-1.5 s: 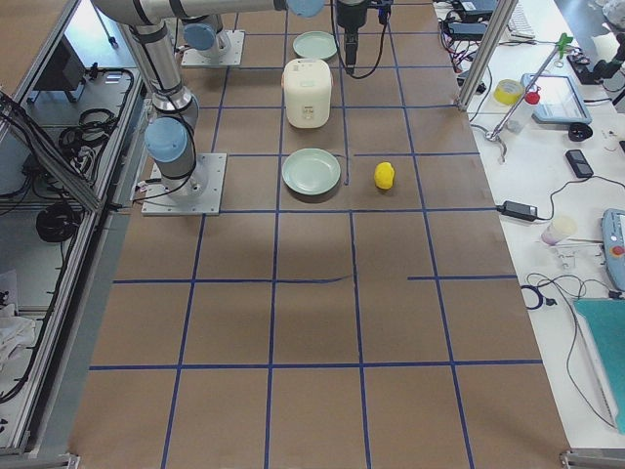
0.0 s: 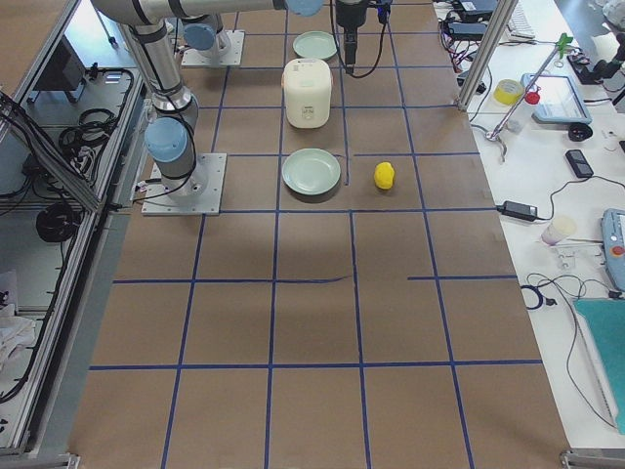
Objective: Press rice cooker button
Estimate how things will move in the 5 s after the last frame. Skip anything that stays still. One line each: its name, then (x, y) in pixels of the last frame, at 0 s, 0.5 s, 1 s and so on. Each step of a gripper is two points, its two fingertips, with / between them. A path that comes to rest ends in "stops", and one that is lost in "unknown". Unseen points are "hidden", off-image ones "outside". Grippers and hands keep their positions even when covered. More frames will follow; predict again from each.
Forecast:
cream rice cooker: (308, 93) (308, 93) (308, 93) (308, 93) (308, 93) (308, 93) (308, 93) (308, 89) (308, 83) (308, 77) (308, 74)
black robot gripper: (350, 74)/(351, 73) (350, 74)/(351, 73) (339, 77)/(340, 76) (326, 80)/(327, 79) (310, 83)/(311, 82) (307, 84)/(308, 84) (307, 85)/(308, 84) (315, 83)/(316, 82) (329, 79)/(330, 78) (342, 75)/(343, 74) (349, 73)/(350, 72)

